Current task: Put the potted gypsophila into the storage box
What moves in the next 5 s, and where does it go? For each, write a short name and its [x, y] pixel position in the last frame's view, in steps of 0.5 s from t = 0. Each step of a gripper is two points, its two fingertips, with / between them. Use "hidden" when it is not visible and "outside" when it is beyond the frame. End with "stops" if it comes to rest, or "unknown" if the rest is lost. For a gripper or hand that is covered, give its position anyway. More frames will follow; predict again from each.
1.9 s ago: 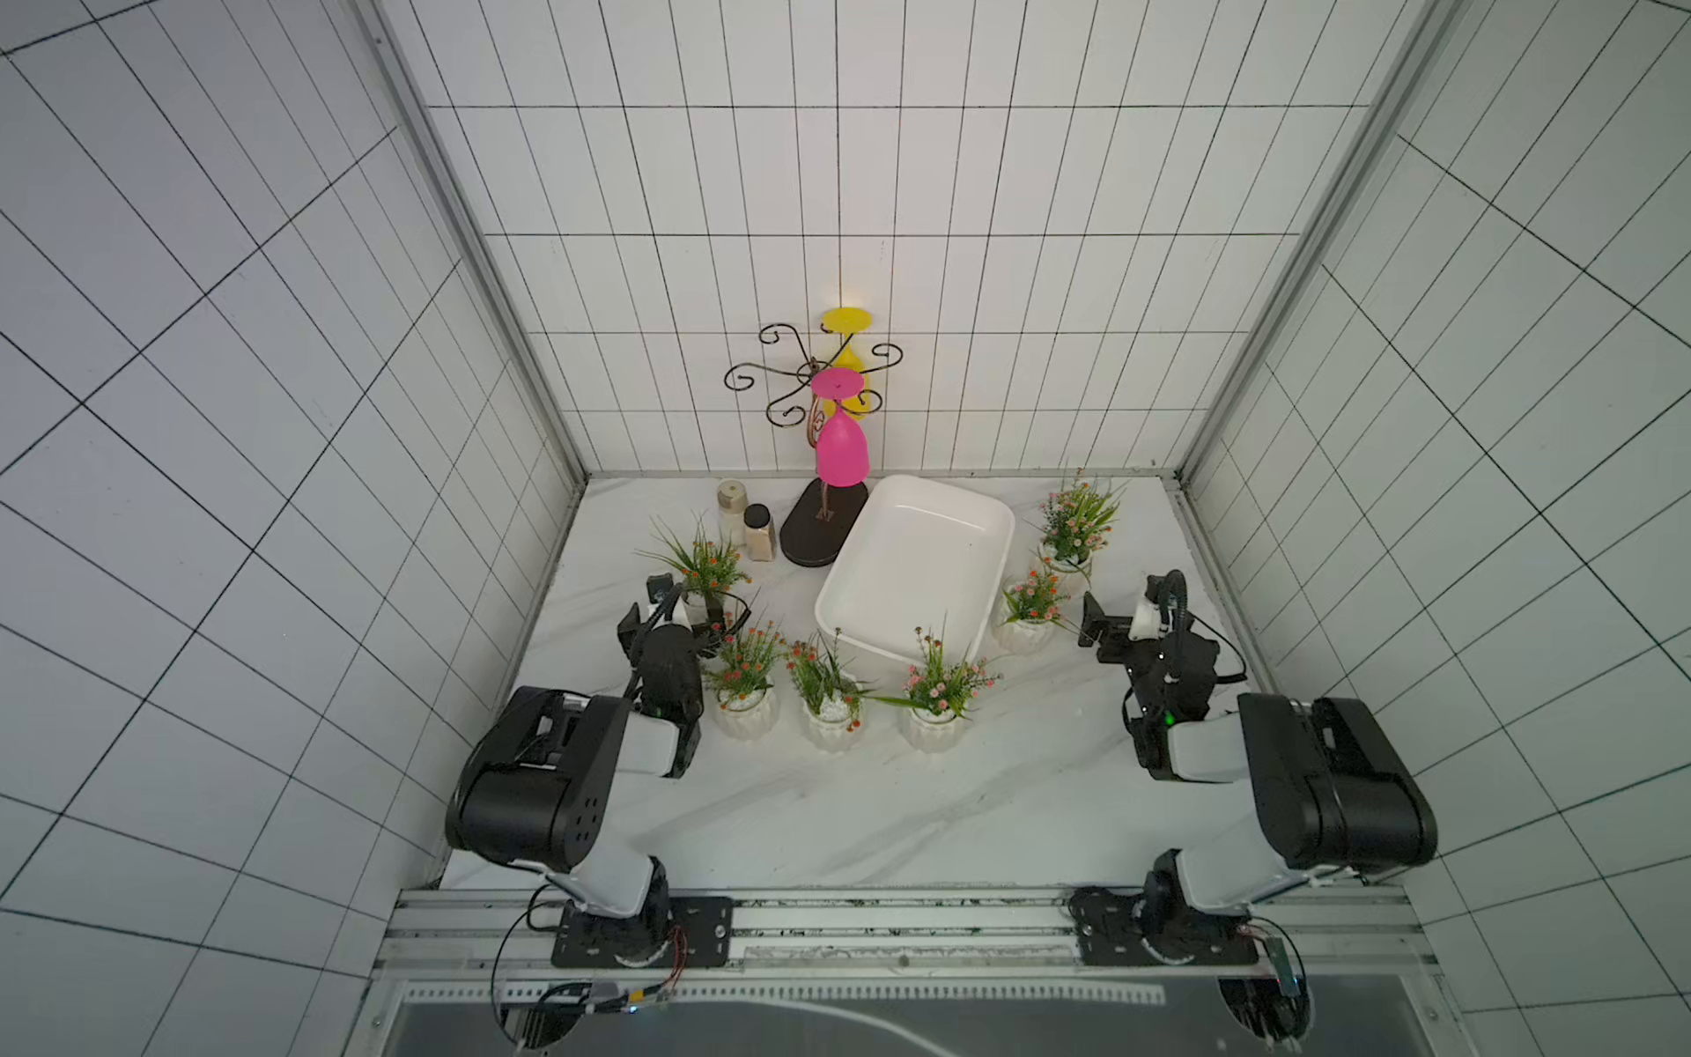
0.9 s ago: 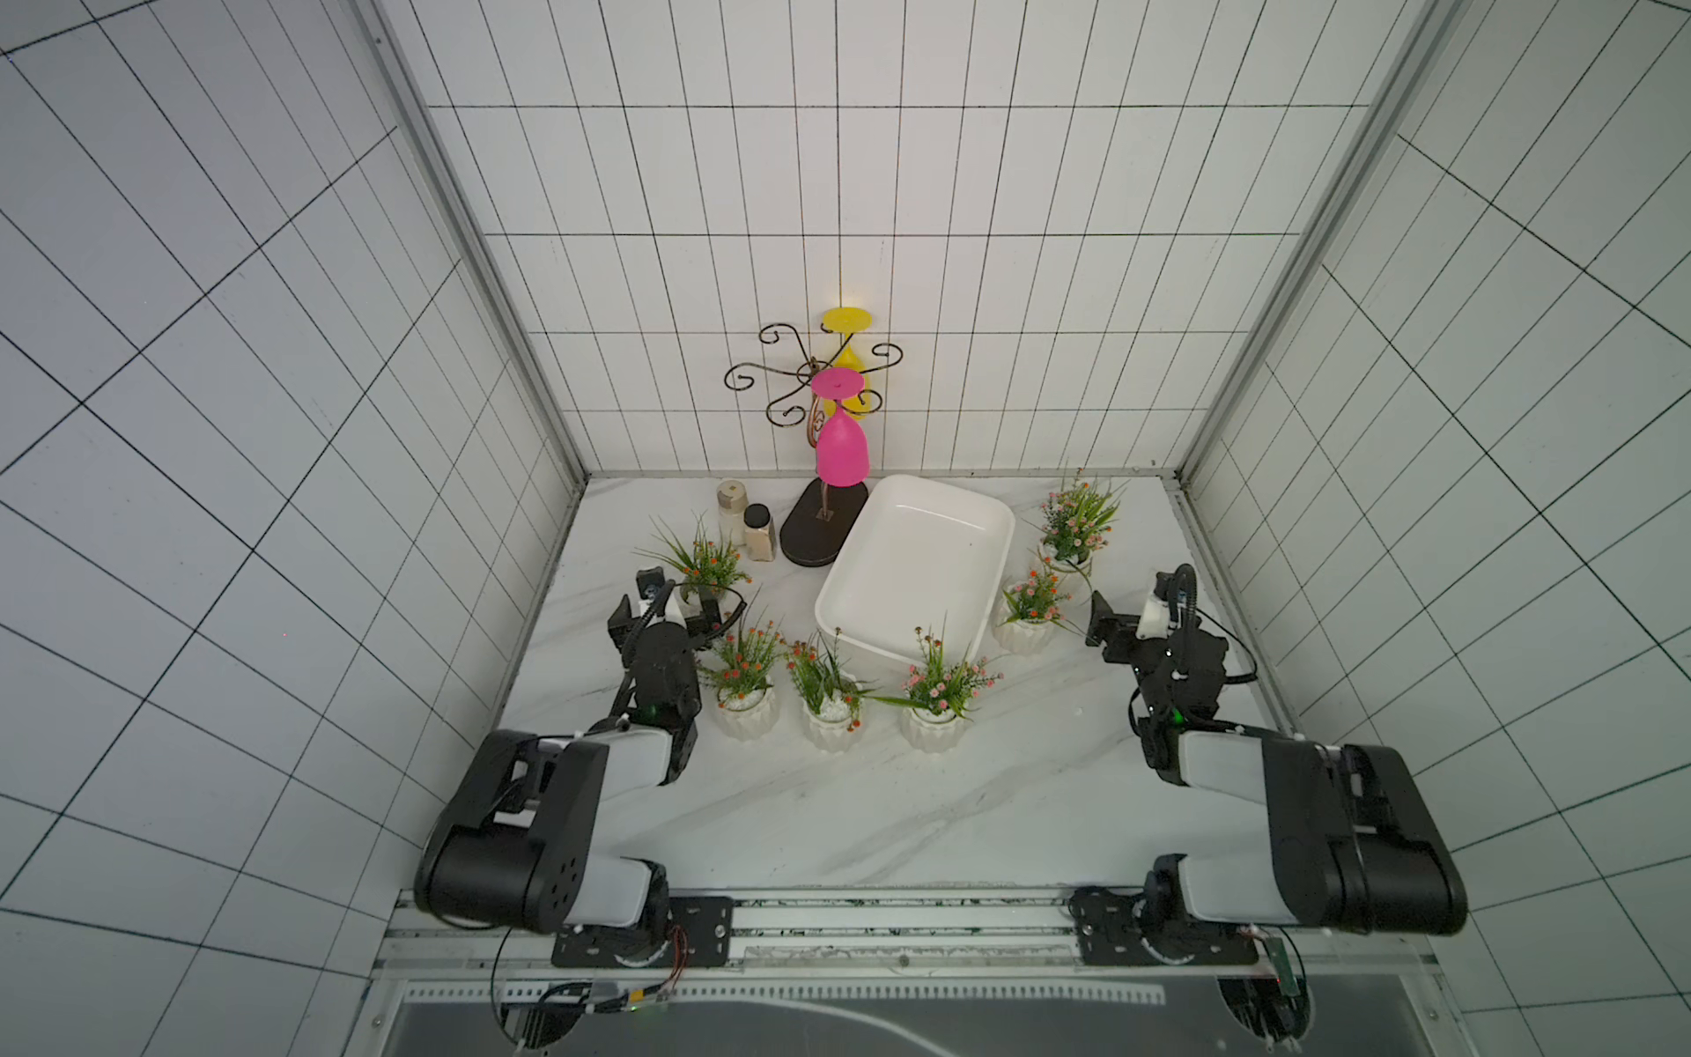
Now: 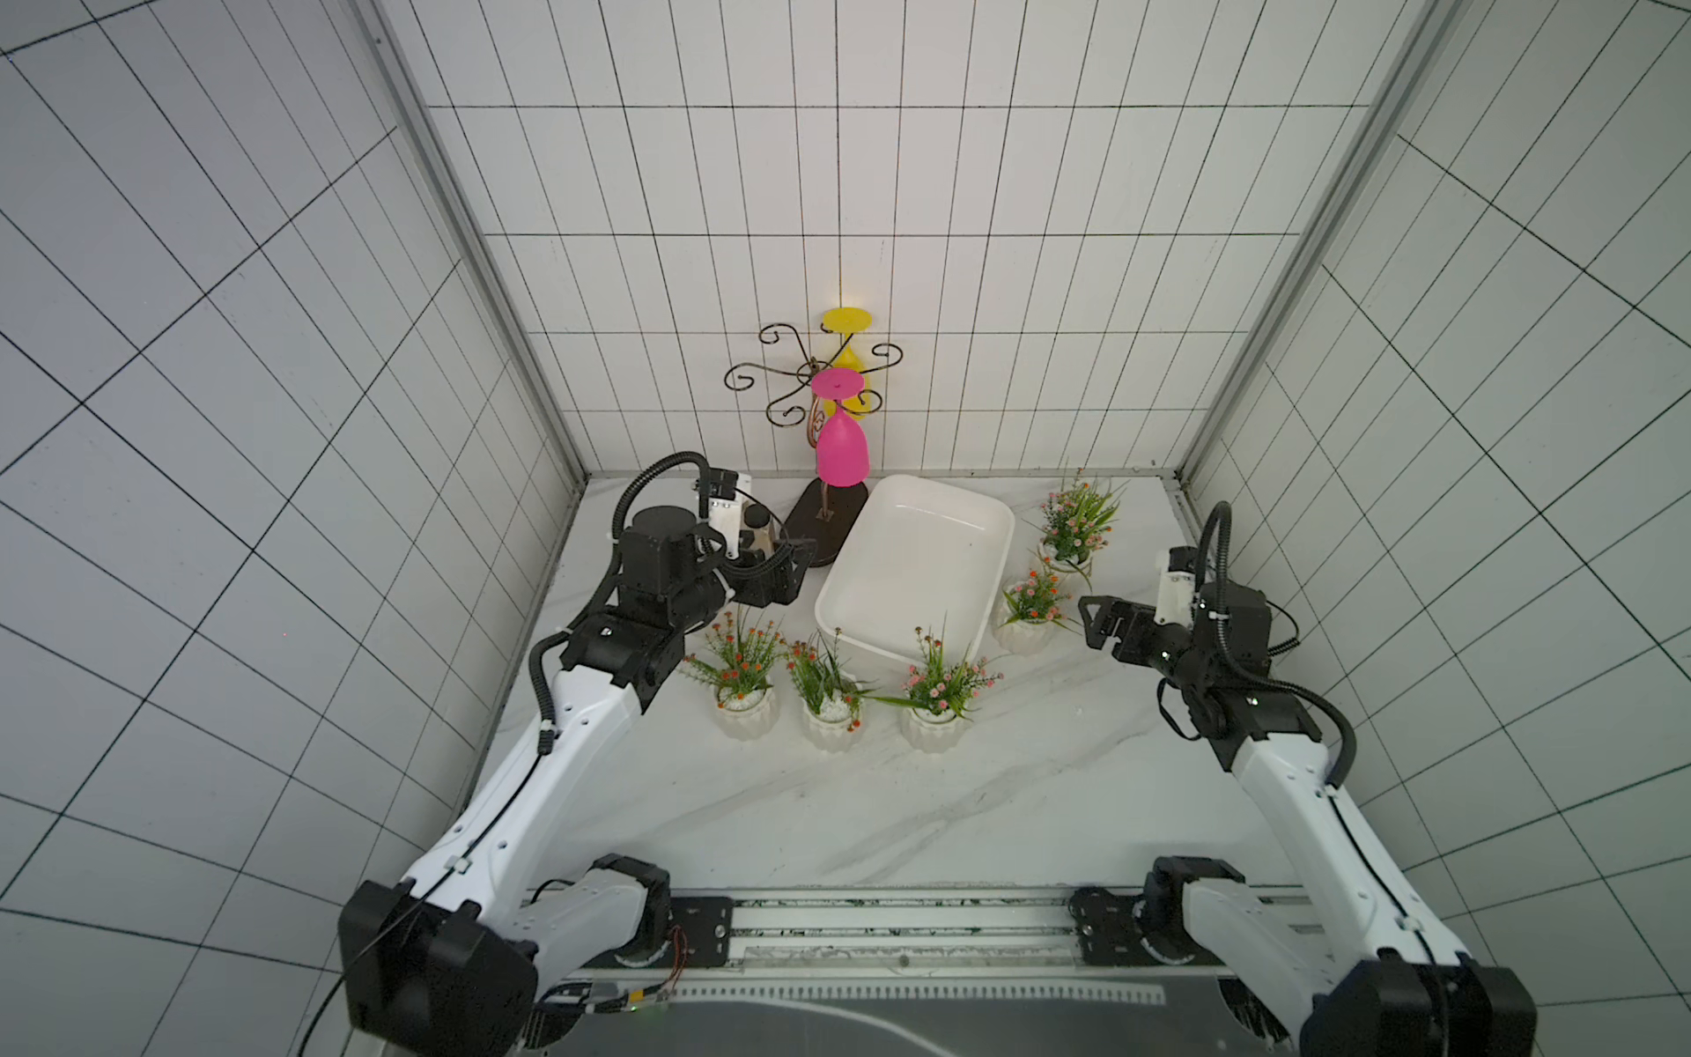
small potted gypsophila with orange-pink flowers: [1030, 613] [1030, 613] [1030, 610] [1030, 607] [1027, 605] [1025, 604] [1027, 601] [1030, 580] [1034, 546] [1028, 517] [1008, 496]
left gripper: [777, 526]/[816, 542] [838, 568]/[867, 592] [834, 568]/[863, 590] [832, 568]/[861, 589] stops
right gripper: [1078, 600]/[1107, 600] [1030, 637]/[1062, 626] [1021, 632]/[1059, 623] [1013, 621]/[1056, 617] [1006, 610]/[1051, 611] [1002, 610]/[1046, 612] [1003, 606]/[1046, 609] [1004, 585]/[1047, 588] [1004, 551]/[1048, 554] [997, 522]/[1042, 524] [979, 499]/[1023, 499]

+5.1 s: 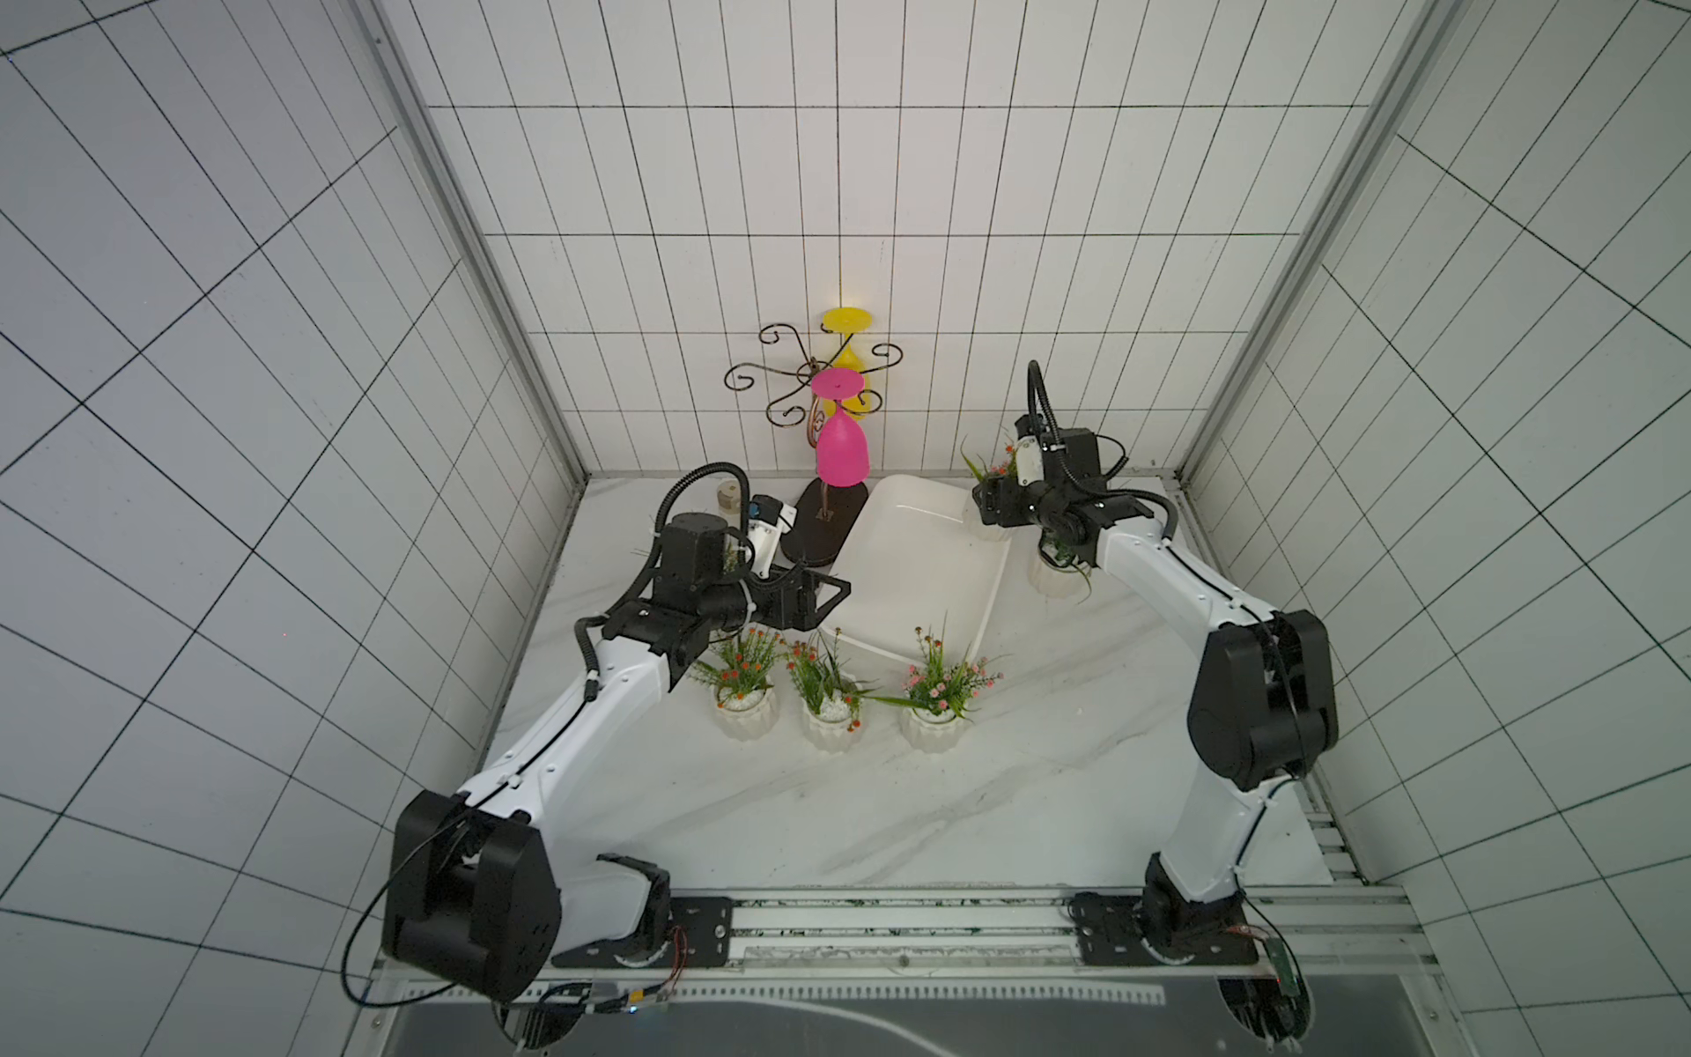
small potted gypsophila with orange-pink flowers: [1004, 492] [993, 494] [983, 505] [975, 513] stops
right gripper: [975, 494]/[1020, 494] [966, 496]/[1011, 496] [954, 507]/[999, 507] [951, 515]/[993, 515] [951, 515]/[993, 515] [946, 523]/[991, 523] [962, 501]/[1005, 502] [978, 477]/[1021, 479] [1024, 485]/[1063, 488] [1079, 533]/[1113, 534] [1068, 554]/[1104, 552]

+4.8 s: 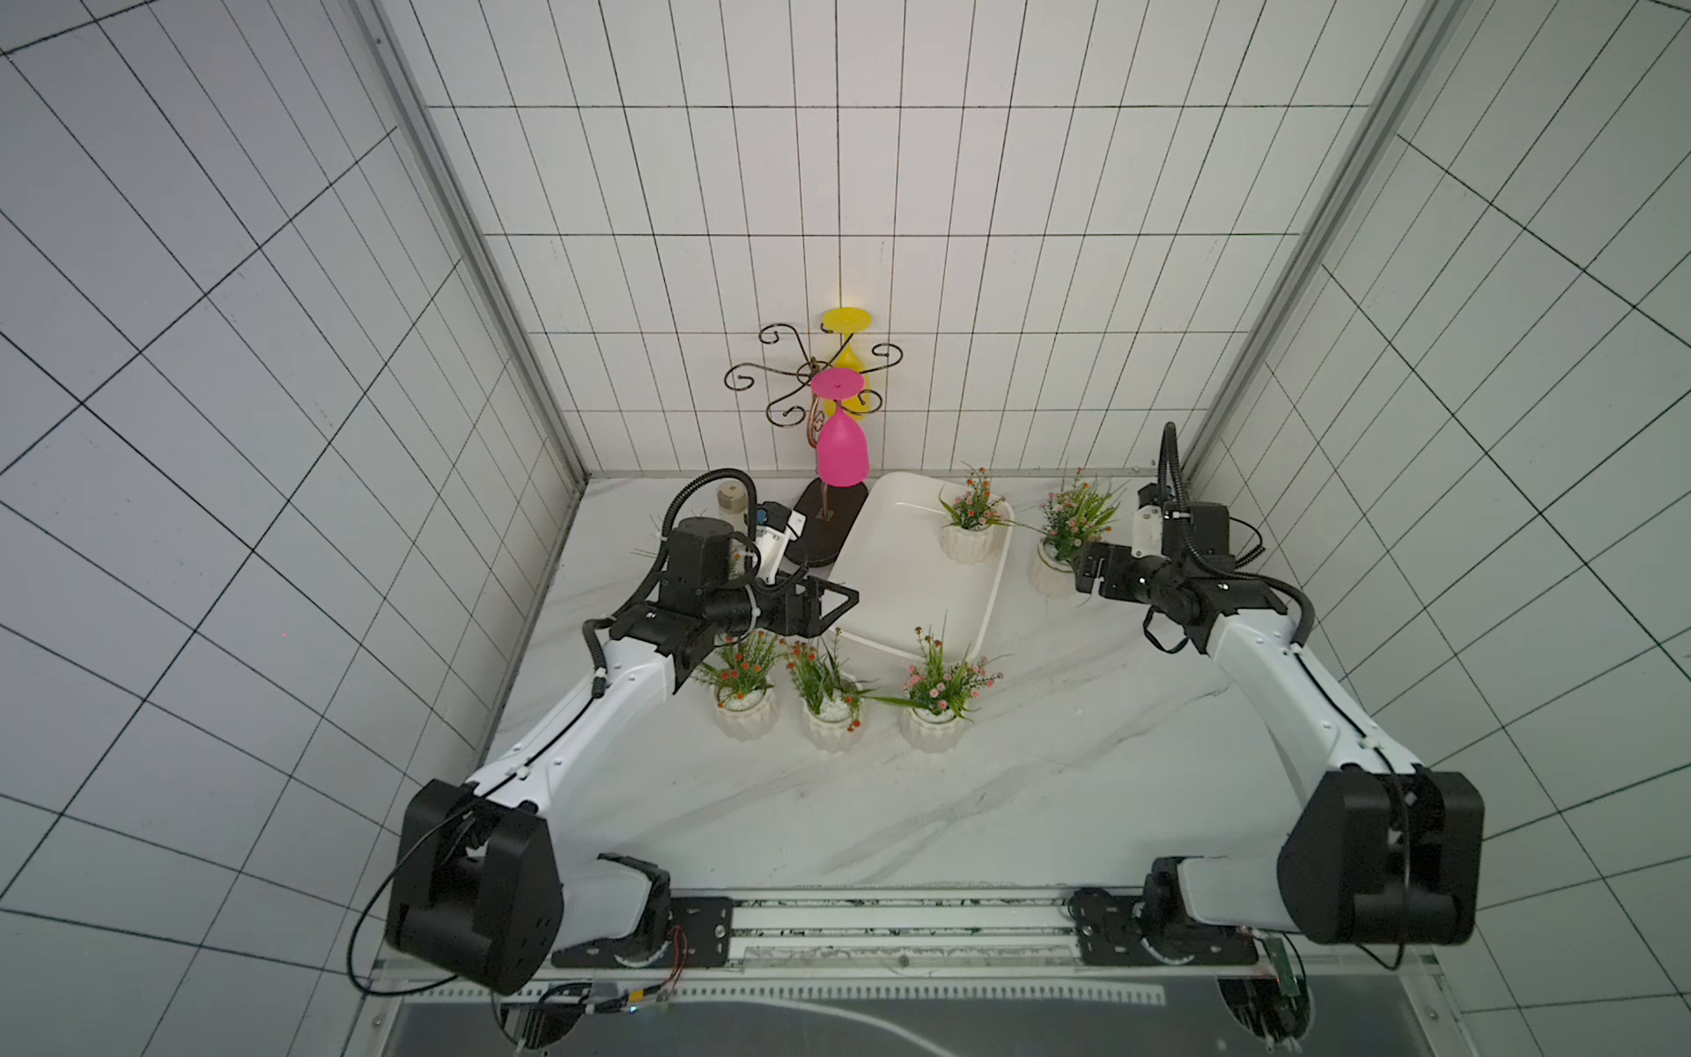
tall leafy potted gypsophila: [1070, 539] [1070, 539] [1070, 539] [1070, 539] [1068, 535] [1067, 530] [1071, 516] [1076, 500] [1088, 479] [1056, 479] [1003, 495]
right gripper: [1075, 552]/[1110, 550] [1058, 558]/[1096, 556] [1040, 563]/[1083, 563] [1033, 558]/[1080, 560] [1033, 547]/[1081, 550] [1035, 542]/[1081, 545] [1038, 532]/[1083, 535] [1042, 519]/[1087, 521] [1052, 499]/[1099, 500] [1021, 504]/[1069, 497] [972, 525]/[1020, 510]

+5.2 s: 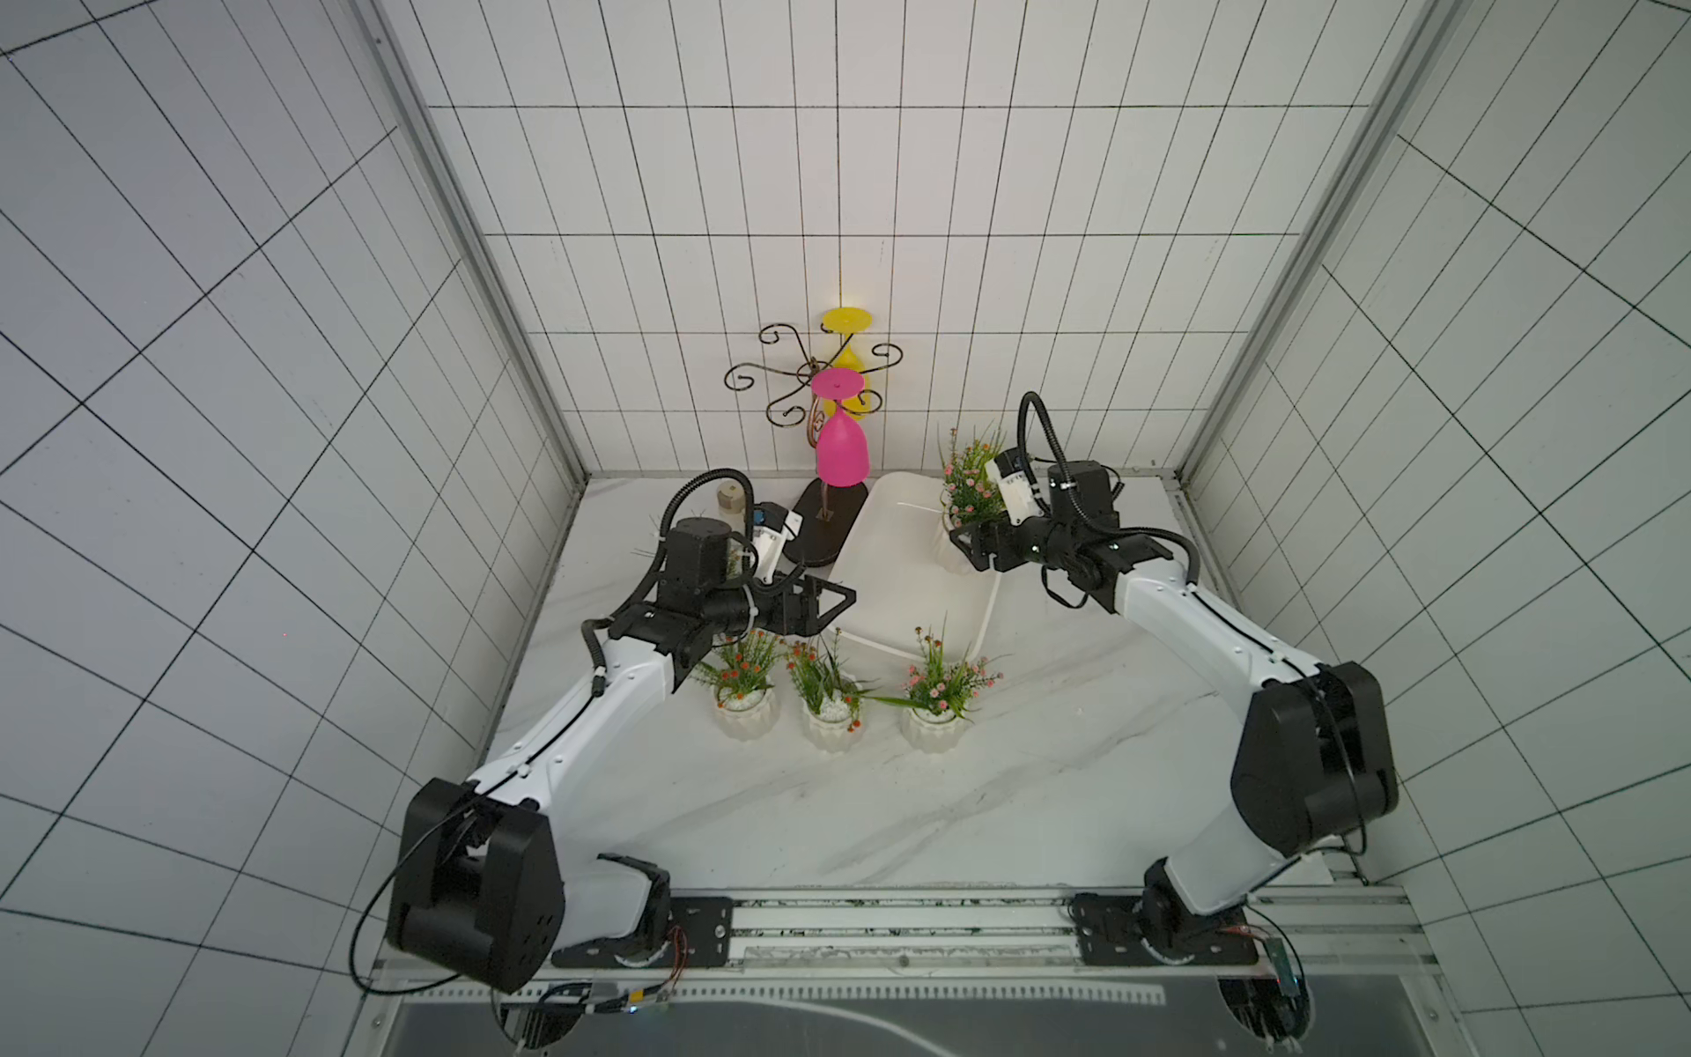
tall leafy potted gypsophila: [980, 505] [949, 489] [929, 484] [918, 491] [912, 494] [908, 497] stops
right gripper: [951, 536]/[999, 518] [923, 520]/[970, 502] [905, 516]/[950, 498] [897, 520]/[939, 504] [891, 521]/[933, 505] [890, 521]/[932, 508] [887, 525]/[929, 511] [884, 524]/[927, 512] [894, 499]/[937, 488] [927, 491]/[965, 478] [954, 545]/[991, 531]

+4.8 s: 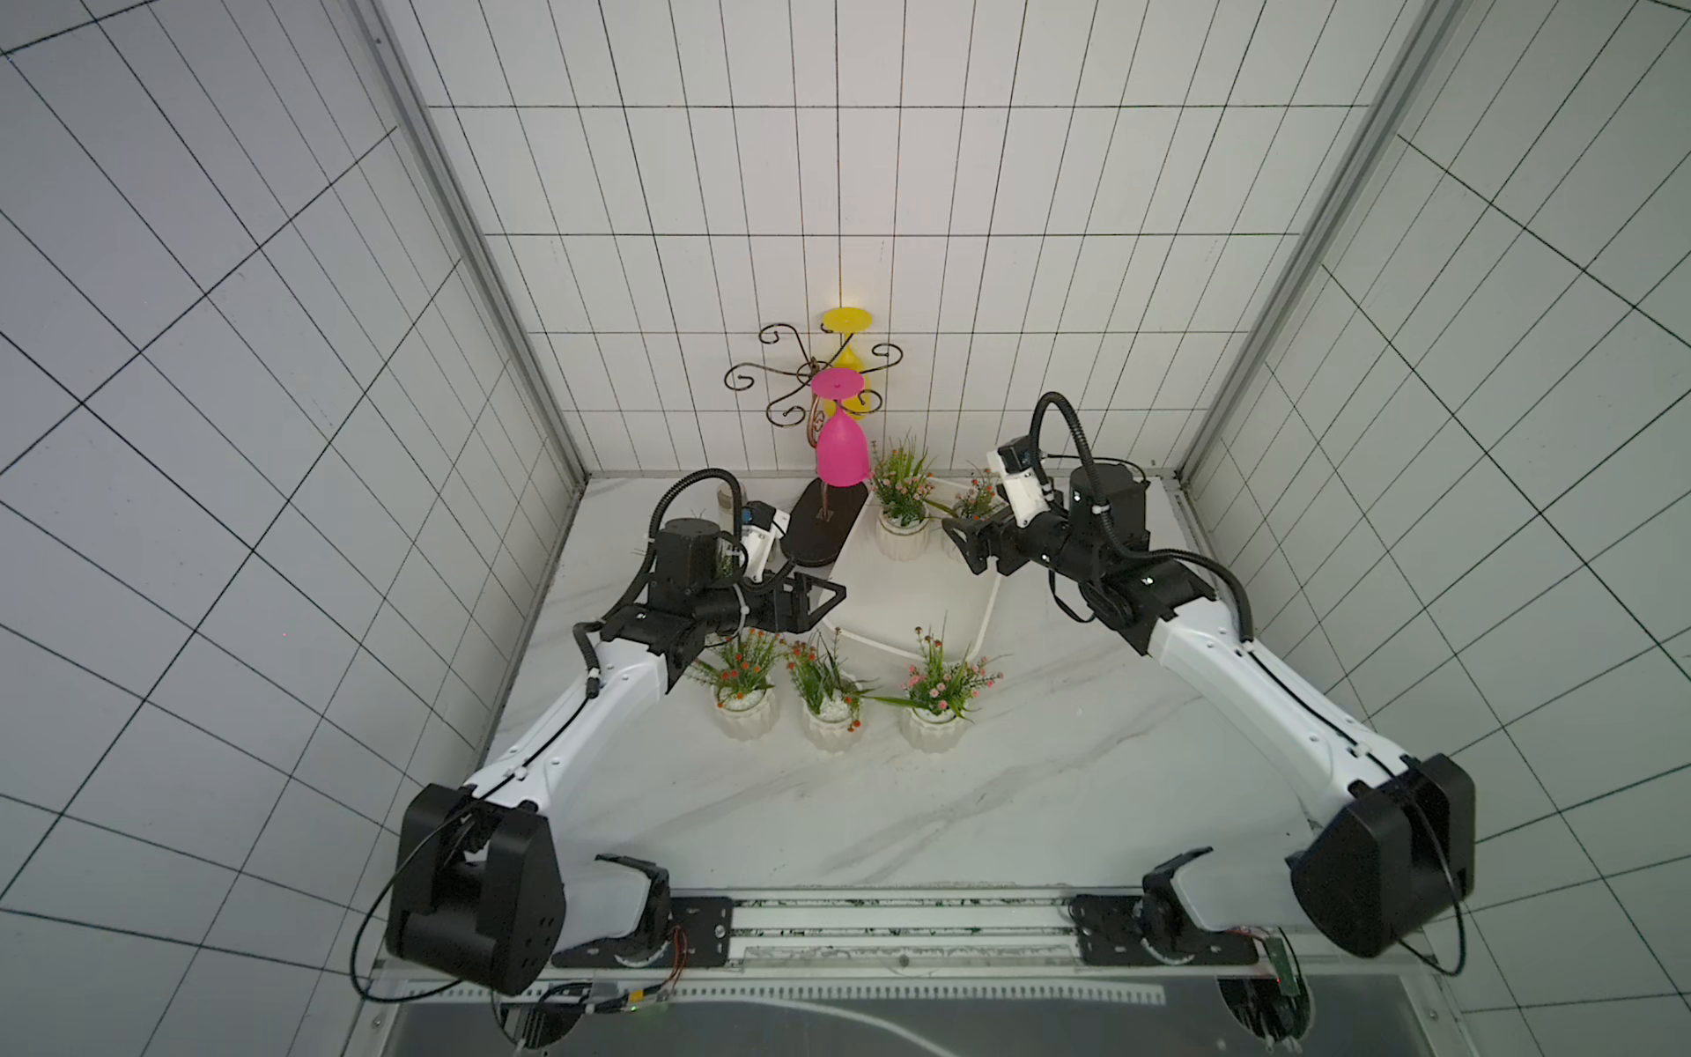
potted gypsophila with red flowers: [830, 698] [830, 698] [830, 698] [830, 698] [830, 698] [830, 698] [830, 698] [831, 698] [832, 698] [830, 693] [820, 663]
left gripper: [819, 571]/[848, 589] [819, 617]/[855, 638] [819, 663]/[861, 687] [799, 710]/[849, 731] [810, 708]/[861, 727] [814, 703]/[866, 719] [811, 698]/[866, 711] [811, 701]/[865, 713] [810, 704]/[863, 715] [806, 701]/[859, 712] [796, 671]/[849, 681]
right gripper: [946, 531]/[983, 515] [970, 573]/[1007, 562] [993, 616]/[1030, 608] [996, 658]/[1033, 648] stops

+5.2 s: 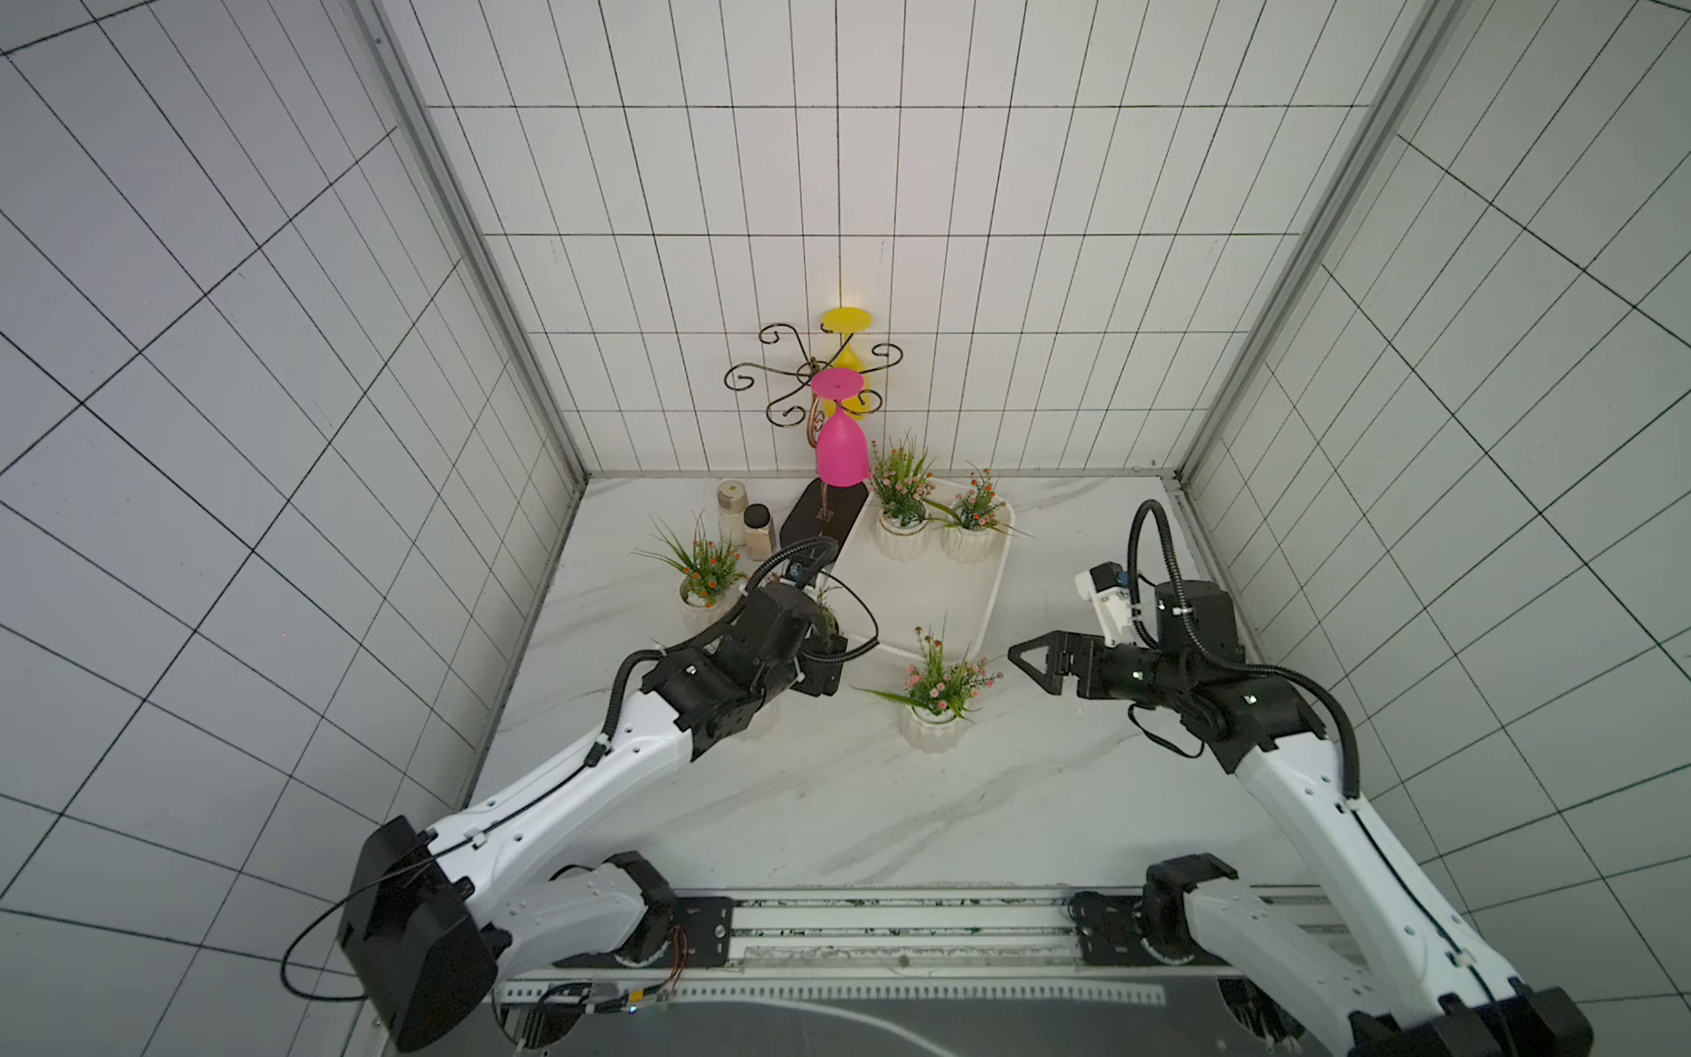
potted gypsophila with red flowers: [814, 639] [827, 595] [838, 556] [853, 539] [865, 539] [874, 542] [879, 548] stops
left gripper: [790, 647]/[843, 658] [803, 606]/[856, 616] [814, 566]/[865, 577] [830, 547]/[880, 558] [843, 547]/[891, 558] [853, 550]/[901, 560] [858, 556]/[908, 567] [861, 558]/[912, 568] [857, 553]/[918, 562] [856, 529]/[919, 539] [828, 547]/[876, 569]
right gripper: [1007, 650]/[1044, 637] [1005, 641]/[1041, 628] [1003, 628]/[1040, 615] [998, 615]/[1035, 599] [993, 609]/[1030, 593] [990, 604]/[1027, 589] [989, 603]/[1025, 587] [988, 602]/[1025, 587] [990, 602]/[1027, 587] [997, 611]/[1036, 597] [1013, 629]/[1058, 610]

